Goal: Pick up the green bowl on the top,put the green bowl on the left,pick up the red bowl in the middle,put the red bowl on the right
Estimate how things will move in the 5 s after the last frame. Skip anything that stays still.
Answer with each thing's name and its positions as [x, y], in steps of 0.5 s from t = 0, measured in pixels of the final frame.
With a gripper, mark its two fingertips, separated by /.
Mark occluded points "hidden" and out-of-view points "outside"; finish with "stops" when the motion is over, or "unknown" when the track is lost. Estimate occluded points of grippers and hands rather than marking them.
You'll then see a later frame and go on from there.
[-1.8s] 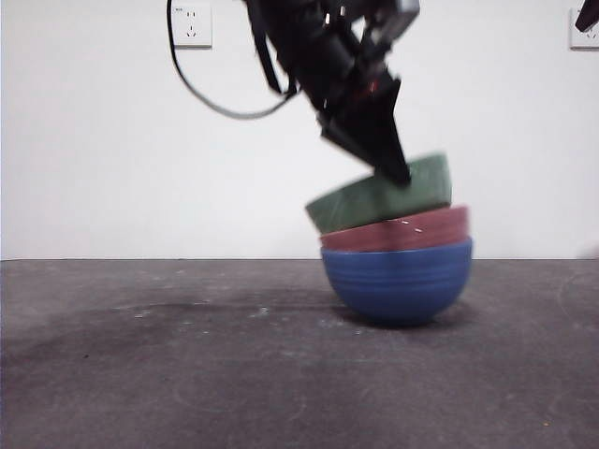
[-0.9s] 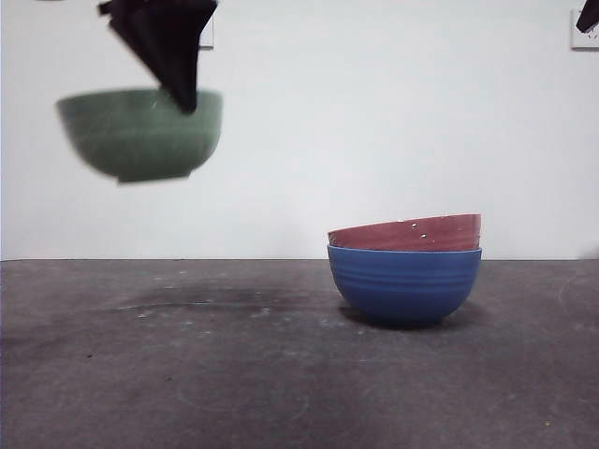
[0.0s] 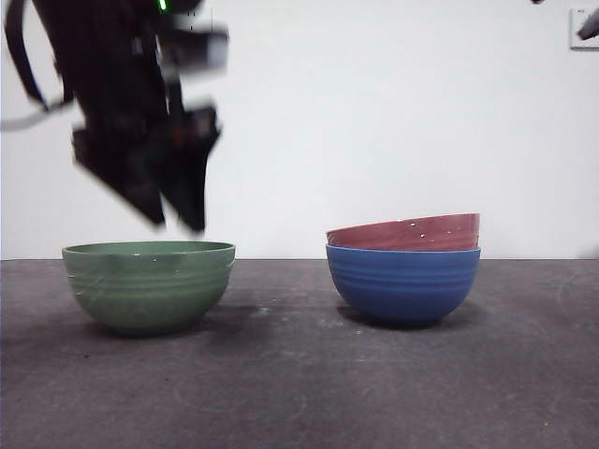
red bowl: [405, 259] [405, 259] [406, 259] [428, 251] [393, 168] [324, 256] [298, 310] [296, 315] stops
blue bowl: [403, 284] [403, 284] [404, 284] [424, 277] [415, 283] stops
right gripper: [536, 2]/[581, 37] [407, 128]/[444, 135] [381, 244]/[408, 235] [388, 237]/[396, 232] [341, 144]/[350, 138] [257, 230]/[268, 222] [205, 285]/[249, 266] outside outside outside outside

